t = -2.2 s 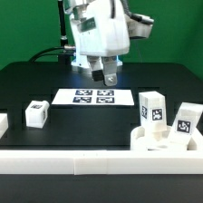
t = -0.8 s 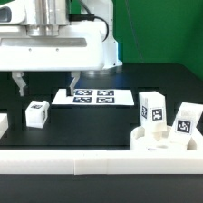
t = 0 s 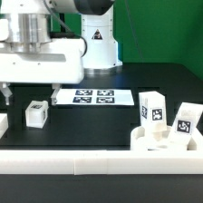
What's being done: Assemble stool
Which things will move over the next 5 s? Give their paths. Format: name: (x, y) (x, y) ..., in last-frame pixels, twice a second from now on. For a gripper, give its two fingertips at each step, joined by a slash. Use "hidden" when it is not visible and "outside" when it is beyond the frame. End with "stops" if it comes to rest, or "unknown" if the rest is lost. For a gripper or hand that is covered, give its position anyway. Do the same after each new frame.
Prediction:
white stool leg: (37, 114) (37, 114) (37, 114) (37, 114) (37, 114) (37, 114) (39, 112) (45, 108) (66, 94) (82, 92) (94, 97)
gripper: (13, 104)/(45, 105) (22, 105)/(54, 104) (26, 105)/(57, 103) (24, 106)/(56, 106) (24, 106)/(55, 106) (23, 112)/(53, 113) (24, 117)/(52, 118) (32, 115)/(47, 115) (63, 90)/(80, 93) (60, 102)/(77, 104) (85, 88)/(104, 89)

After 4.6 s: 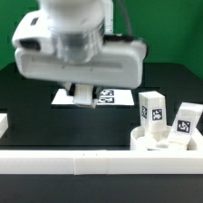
white stool leg: (85, 93) (97, 98) (108, 102) (121, 102) (135, 105) (151, 112) (152, 114) (148, 120) (146, 119) stops
round white stool seat: (159, 142) (159, 142) (159, 142) (159, 142) (159, 142) (159, 142) (158, 142) (156, 141) (154, 141) stops
white stool leg: (185, 125) (185, 125) (185, 125) (185, 125) (185, 125) (185, 125) (184, 125) (181, 124) (179, 124) stops
gripper: (66, 100)/(83, 102) (85, 89)/(104, 90) (110, 83)/(130, 84) (116, 87)/(136, 88) (123, 86)/(143, 88) (145, 94)/(163, 96) (147, 96)/(165, 98) (143, 103)/(161, 105) (136, 100)/(166, 103) (137, 74)/(174, 76) (133, 78)/(169, 80)

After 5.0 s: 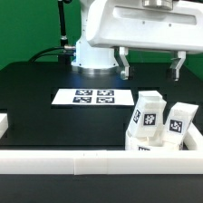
gripper: (133, 78)/(169, 80) (140, 81)/(175, 78) (146, 86)/(167, 78) (148, 90)/(148, 78) (149, 97)/(135, 82) (152, 110)/(137, 93) (146, 110)/(133, 91) (142, 109)/(133, 87) (148, 106)/(135, 94) (153, 108)/(141, 99) (151, 112)/(142, 104)

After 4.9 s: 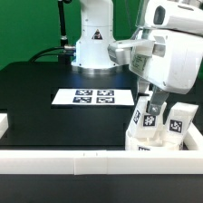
white stool leg: (146, 120) (146, 121) (146, 121) (152, 121) (154, 121) (151, 121) (150, 121) (146, 121) (145, 121) stops
round white stool seat: (154, 141) (150, 142) (149, 142) (157, 142) (161, 141) stops
white stool leg: (151, 112) (142, 113) (139, 114) (149, 113) (154, 113) (154, 113) (153, 111) stops
white stool leg: (179, 124) (176, 123) (174, 123) (183, 123) (187, 123) (187, 123) (186, 121) stops
gripper: (152, 112)/(143, 104) (146, 110)/(141, 105) (140, 109)/(146, 106) (144, 106)/(162, 106) (144, 106)/(165, 109) (148, 106)/(163, 111) (153, 104)/(158, 111) (154, 104)/(158, 114) (154, 87)/(176, 95) (145, 90)/(187, 92) (140, 92)/(181, 91)

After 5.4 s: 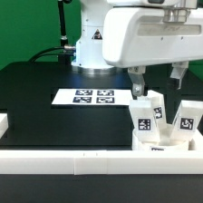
gripper: (144, 94)/(170, 89) (144, 96)/(155, 88) (146, 110)/(143, 98) (147, 112)/(144, 100) (145, 103)/(148, 95) (146, 101)/(154, 93) (132, 108)/(144, 99) (139, 109)/(150, 100) (139, 101)/(148, 96) (127, 98)/(158, 97) (125, 98)/(159, 98)

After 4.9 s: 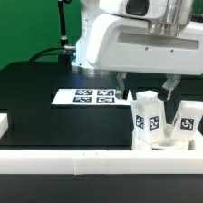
white stool leg: (147, 121) (147, 121) (148, 121) (149, 121) (152, 121) (155, 121) (157, 122) (162, 122) (171, 121) (176, 121) (178, 121)
round white stool seat: (160, 141) (160, 141) (160, 141) (158, 141) (160, 141) (161, 139) (160, 139) (159, 137) (158, 135) stops
white stool leg: (151, 112) (151, 112) (151, 112) (150, 112) (152, 111) (152, 111) (150, 110) (143, 111) (138, 112) (138, 115) (138, 115)
white stool leg: (186, 121) (186, 121) (186, 121) (185, 122) (186, 121) (186, 120) (185, 118) (182, 113) (172, 109) (164, 107) (163, 107)
gripper: (126, 97)/(160, 98) (129, 104)/(162, 103) (134, 107)/(160, 106) (139, 107)/(157, 107) (145, 105)/(165, 109) (155, 105)/(170, 111) (161, 106)/(166, 113) (171, 107)/(166, 113) (180, 107)/(172, 113) (190, 107)/(179, 112) (191, 92)/(171, 100)

